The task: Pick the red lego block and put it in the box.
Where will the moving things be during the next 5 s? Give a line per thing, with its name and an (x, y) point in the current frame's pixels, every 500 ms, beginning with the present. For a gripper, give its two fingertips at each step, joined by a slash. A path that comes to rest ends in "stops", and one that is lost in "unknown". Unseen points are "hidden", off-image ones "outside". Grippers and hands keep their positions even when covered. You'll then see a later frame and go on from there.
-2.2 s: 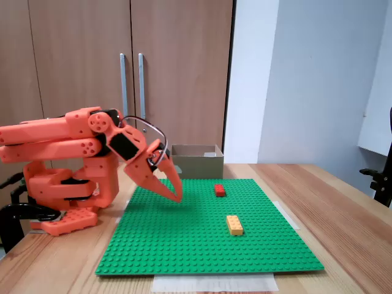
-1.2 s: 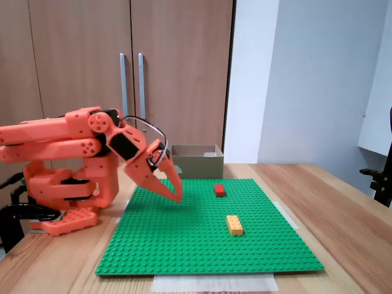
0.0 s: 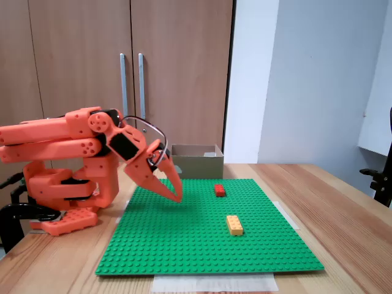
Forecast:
gripper: (181, 202)/(181, 202) (181, 202)/(181, 202) (181, 202)/(181, 202) (181, 202)/(181, 202) (181, 202)/(181, 202) (176, 201)/(176, 201) (173, 184)/(181, 181) (172, 179)/(198, 171) (188, 168)/(213, 164) (197, 173)/(219, 172) (206, 184)/(226, 183)

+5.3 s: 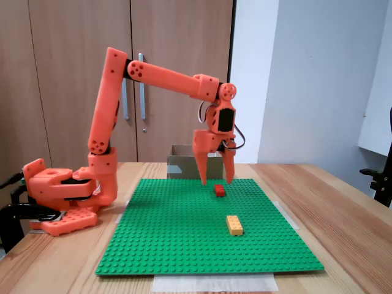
red lego block: (219, 190) (219, 190) (219, 190) (219, 190) (218, 190) (216, 189) (214, 179) (208, 150) (191, 118) (189, 130) (192, 143)
gripper: (208, 185)/(228, 185) (210, 189)/(230, 190) (211, 188)/(231, 188) (213, 192)/(232, 192) (213, 193)/(232, 192) (212, 195)/(217, 194) (213, 187)/(218, 187) (208, 157)/(214, 155) (190, 122)/(195, 119) (188, 134)/(192, 132) (189, 149)/(192, 148)

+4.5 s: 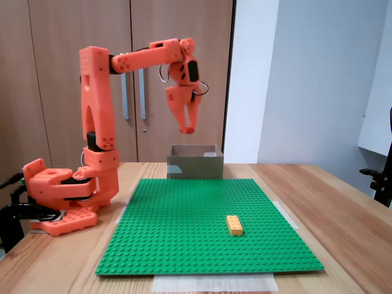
red lego block: (189, 130) (192, 143) hidden hidden hidden hidden hidden hidden hidden hidden hidden
gripper: (188, 134)/(192, 132) (189, 149)/(192, 148) (191, 166)/(194, 165) (196, 169)/(199, 167) (193, 169)/(196, 167) (194, 160)/(201, 157) (198, 130)/(204, 124) (199, 115)/(199, 115) (190, 129)/(190, 129) (185, 158)/(185, 158) (191, 182)/(191, 182)

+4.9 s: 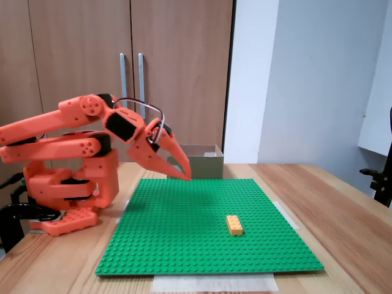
gripper: (191, 179)/(191, 179) (190, 196)/(190, 196) (189, 201)/(189, 201) stops

